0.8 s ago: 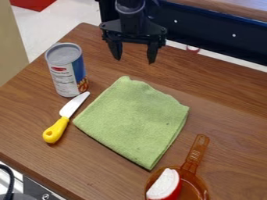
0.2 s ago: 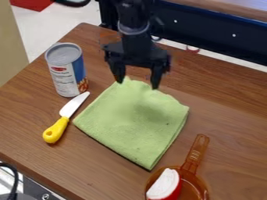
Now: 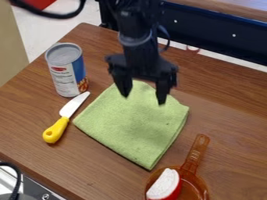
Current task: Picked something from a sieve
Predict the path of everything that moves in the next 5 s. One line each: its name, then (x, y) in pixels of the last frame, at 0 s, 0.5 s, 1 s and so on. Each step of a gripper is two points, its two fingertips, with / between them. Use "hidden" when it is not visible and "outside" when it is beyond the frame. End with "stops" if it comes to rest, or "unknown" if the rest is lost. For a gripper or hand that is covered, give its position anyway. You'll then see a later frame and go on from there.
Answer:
red and white toy food piece: (164, 187) (164, 187) (164, 187) (164, 187) (164, 187) (166, 188) (170, 190) (172, 191) (170, 170) (175, 115) (174, 80)
black robot gripper: (126, 97)/(161, 104) (143, 136)/(181, 148) (151, 164)/(188, 181) (152, 171)/(188, 192) (152, 180)/(187, 198) (154, 184)/(189, 198) (159, 186)/(190, 198) (162, 188)/(188, 198) (159, 167)/(186, 176) (162, 116)/(188, 116) (160, 83)/(185, 77)

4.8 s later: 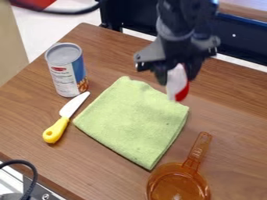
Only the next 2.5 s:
red and white toy food piece: (178, 82) (168, 76) (158, 70) (149, 68) (142, 67) (136, 67)
black robot gripper: (163, 85)/(190, 80) (155, 79)/(177, 73) (148, 74)/(164, 66) (141, 67)/(157, 57) (136, 61)/(153, 47) (131, 56)/(150, 39)

